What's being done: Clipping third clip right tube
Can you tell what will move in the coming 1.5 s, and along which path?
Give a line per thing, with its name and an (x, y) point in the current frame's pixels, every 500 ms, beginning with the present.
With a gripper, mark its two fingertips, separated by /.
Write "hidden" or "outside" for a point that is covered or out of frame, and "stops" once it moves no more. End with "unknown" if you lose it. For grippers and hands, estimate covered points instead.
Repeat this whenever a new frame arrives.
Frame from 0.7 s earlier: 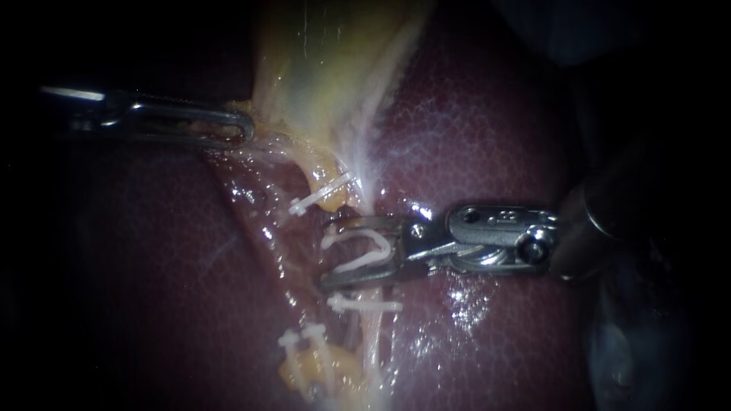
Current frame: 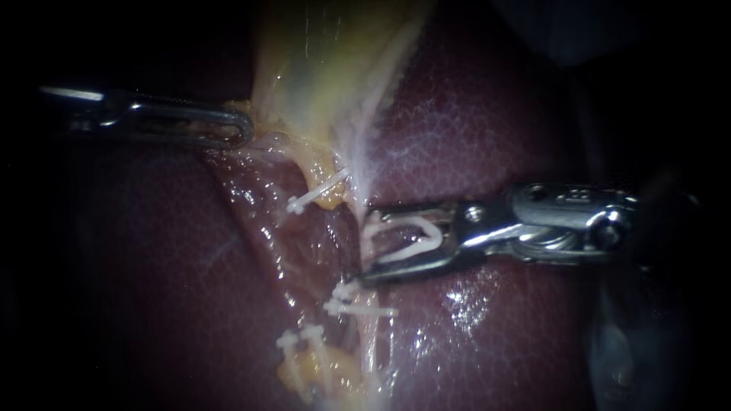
white surgical clip: (404, 240) (409, 233) (357, 237) (351, 215)
right gripper: (369, 215)/(358, 279) (380, 212)/(370, 263) (327, 219)/(321, 262) (316, 201)/(313, 239)

